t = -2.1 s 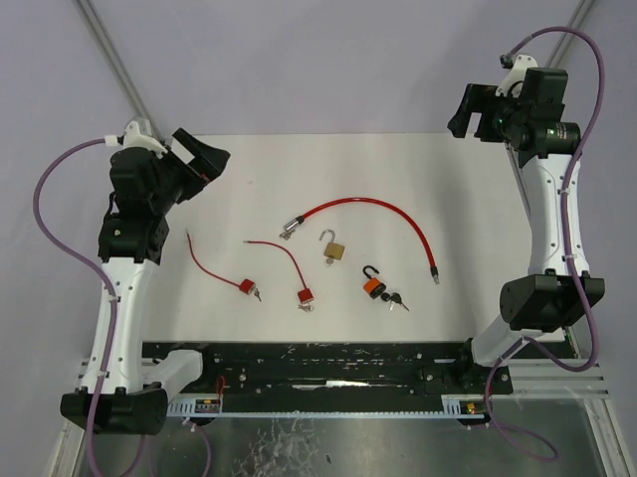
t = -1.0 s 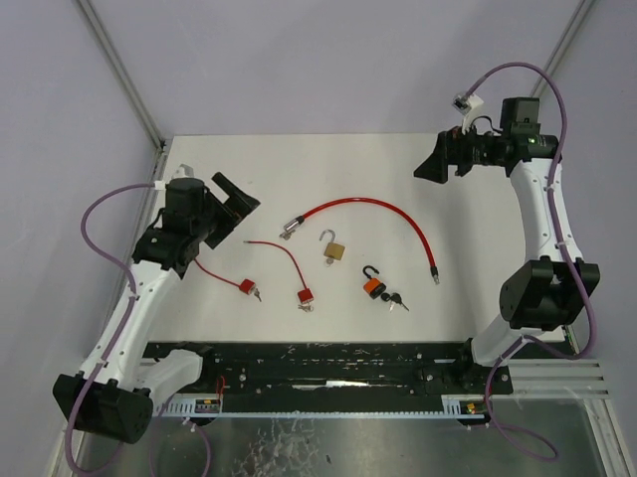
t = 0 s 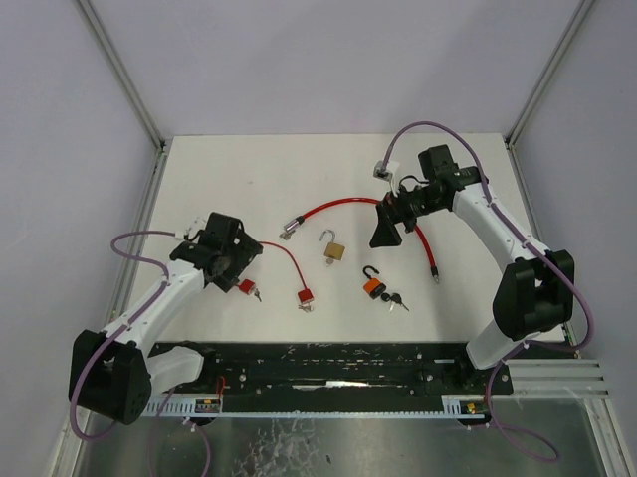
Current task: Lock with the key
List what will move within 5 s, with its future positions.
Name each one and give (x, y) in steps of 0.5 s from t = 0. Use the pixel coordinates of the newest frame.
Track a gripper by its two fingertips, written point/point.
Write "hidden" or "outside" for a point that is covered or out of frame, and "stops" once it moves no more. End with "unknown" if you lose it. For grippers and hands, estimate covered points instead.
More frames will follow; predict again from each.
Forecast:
red cable padlock with key: (229, 277) (229, 277) (230, 277) (238, 274) (246, 270) (266, 254) (308, 214) (339, 216) (351, 226) (358, 234) (366, 238)
robot's left gripper: (241, 279)/(262, 253) (241, 289)/(259, 268) (242, 295)/(255, 280) (244, 294)/(255, 282) (246, 292)/(255, 283) (262, 256)/(272, 249) (296, 225)/(305, 220) (323, 230)/(329, 225) (339, 243)/(345, 239) (346, 246)/(352, 241) (349, 246)/(354, 242)
robot's right gripper: (371, 245)/(381, 226) (369, 245)/(380, 228) (368, 246)/(380, 230) (368, 247)/(379, 230) (368, 247)/(379, 231) (367, 239)/(376, 221) (365, 220)/(371, 198) (371, 220)/(373, 194) (372, 238)/(364, 206) (366, 249)/(357, 225) (358, 244)/(357, 241)

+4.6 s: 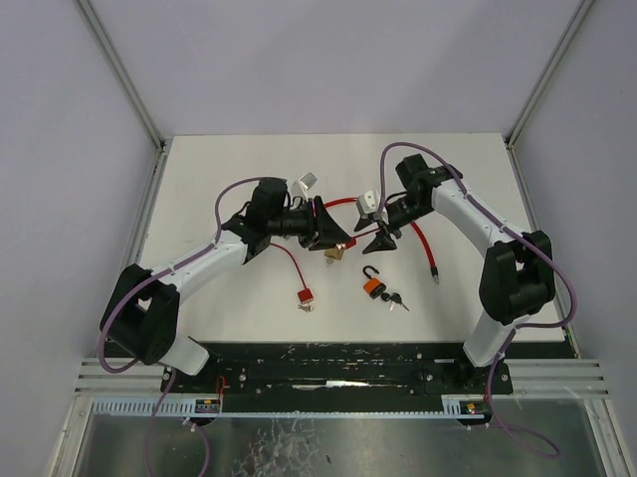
red cable padlock with key: (360, 236) (369, 239) (377, 241) (391, 242) (413, 233) (412, 227) (410, 231) (406, 239) (402, 240) (392, 233) (384, 222)
robot's left gripper: (347, 245)/(353, 241) (349, 246)/(354, 241) (328, 210)/(341, 207) (322, 186)/(328, 205) (352, 209)/(351, 232) (372, 208)/(374, 225) (386, 205)/(387, 216) (392, 201)/(393, 208) (395, 202)/(395, 205) (382, 191)/(383, 192) (372, 184)/(372, 183)
robot's right gripper: (363, 252)/(355, 232) (358, 243)/(358, 243) (362, 244)/(362, 244) (374, 238)/(374, 238) (394, 231)/(394, 231) (395, 224)/(395, 224) (392, 229)/(392, 229) (387, 237)/(387, 237) (385, 239)/(385, 239) (386, 246)/(382, 228) (387, 247)/(386, 226)

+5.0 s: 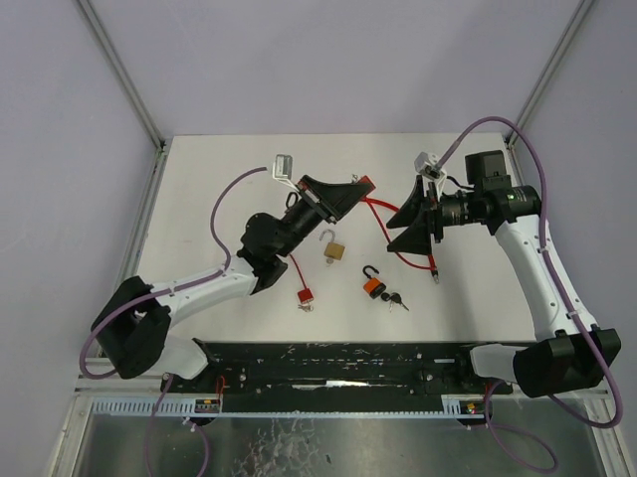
red cable padlock with key: (383, 222) (375, 219) (364, 231) (358, 252) (358, 263) (360, 265) (361, 265) (361, 266) (361, 267) stops
robot's left gripper: (370, 183)/(370, 183) (359, 184)/(360, 183) (376, 213)/(379, 217) (373, 240)/(374, 246) (376, 255)/(376, 261) (379, 260)/(379, 266) (379, 261)/(379, 267) (380, 262)/(380, 268) (380, 265)/(380, 271) (377, 265)/(376, 271) (375, 261)/(375, 266)
robot's right gripper: (388, 247)/(387, 225) (395, 239)/(397, 219) (399, 236)/(400, 206) (390, 257)/(382, 222) (384, 257)/(377, 238) (380, 255)/(376, 244) (380, 254)/(377, 248) (378, 256)/(376, 252) (378, 257)/(377, 255) (373, 255)/(372, 253) (382, 259)/(379, 242)

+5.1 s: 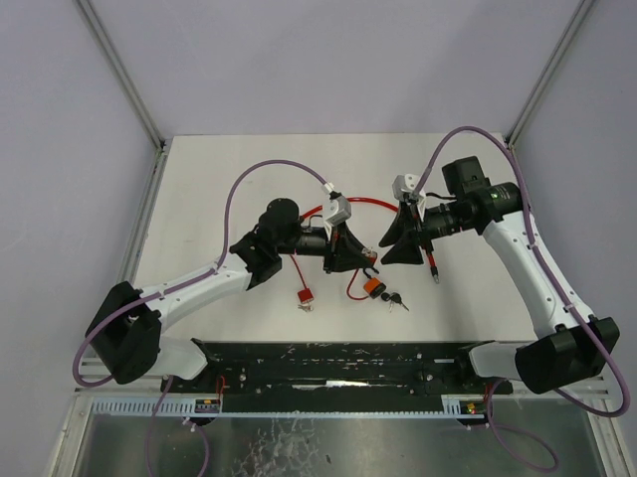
robot's left gripper: (374, 259)/(375, 264) (375, 258)/(375, 263) (375, 258)/(376, 263) (375, 254)/(376, 264) (367, 250)/(371, 265) (368, 248)/(371, 261) (373, 252)/(375, 259) (375, 254)/(376, 259) (376, 257)/(376, 260) (372, 261)/(373, 265) (374, 271)/(374, 276)
robot's right gripper: (381, 261)/(379, 246) (376, 259)/(375, 246) (373, 255)/(373, 253) (372, 253)/(372, 253) (374, 249)/(374, 249) (375, 247)/(375, 247) (375, 246)/(375, 246) (375, 247)/(375, 247) (376, 251)/(376, 244) (390, 260)/(385, 235) (381, 259)/(376, 246)

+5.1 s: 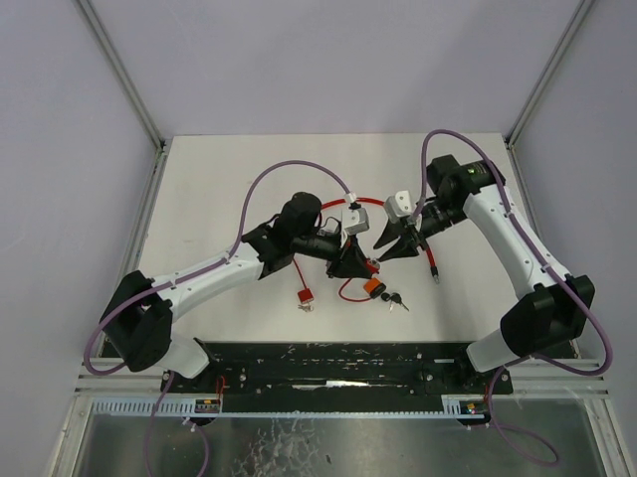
red cable padlock with key: (357, 278) (357, 278) (356, 277) (355, 269) (358, 262) (365, 264) (366, 264) (360, 264) (348, 266) (344, 270) (348, 271)
robot's left gripper: (373, 272)/(373, 277) (373, 272)/(373, 277) (372, 273)/(372, 277) (364, 263)/(365, 268) (372, 261)/(371, 267) (367, 258)/(366, 265) (365, 259)/(364, 265) (357, 259)/(356, 265) (356, 262)/(356, 268) (361, 270)/(361, 276) (364, 270)/(365, 276)
robot's right gripper: (379, 260)/(374, 250) (378, 264)/(375, 259) (376, 261)/(375, 260) (380, 247)/(379, 235) (387, 267)/(380, 236) (379, 277)/(366, 245) (374, 273)/(363, 249) (374, 270)/(367, 254) stops

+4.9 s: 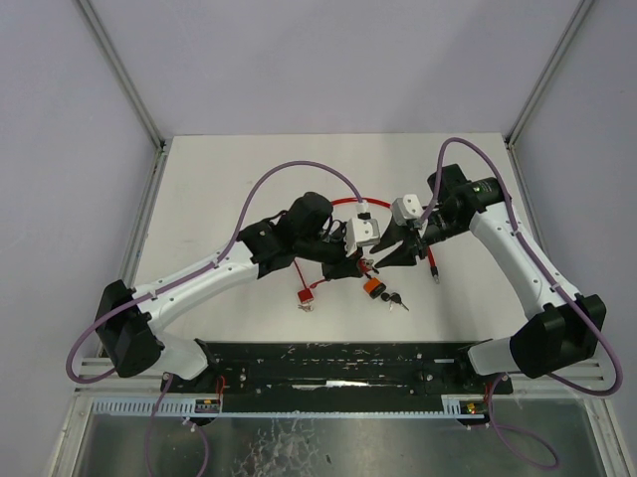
red cable padlock with key: (347, 271) (349, 271) (347, 271) (353, 252) (358, 233) (363, 213) (353, 232) (348, 246) (352, 250) stops
robot's left gripper: (364, 270)/(364, 276) (365, 269)/(366, 275) (364, 270)/(365, 275) (359, 254)/(361, 258) (372, 203)/(376, 205) (367, 190)/(371, 190) (362, 226)/(365, 231) (363, 245)/(364, 251) (368, 249)/(368, 255) stops
robot's right gripper: (375, 266)/(370, 253) (373, 264)/(370, 258) (371, 261)/(369, 256) (389, 263)/(386, 246) (384, 264)/(384, 253) (381, 251)/(381, 244) (389, 228)/(389, 212) (381, 247)/(377, 228) (375, 249)/(371, 237) (372, 244)/(371, 241) (372, 242)/(370, 233)

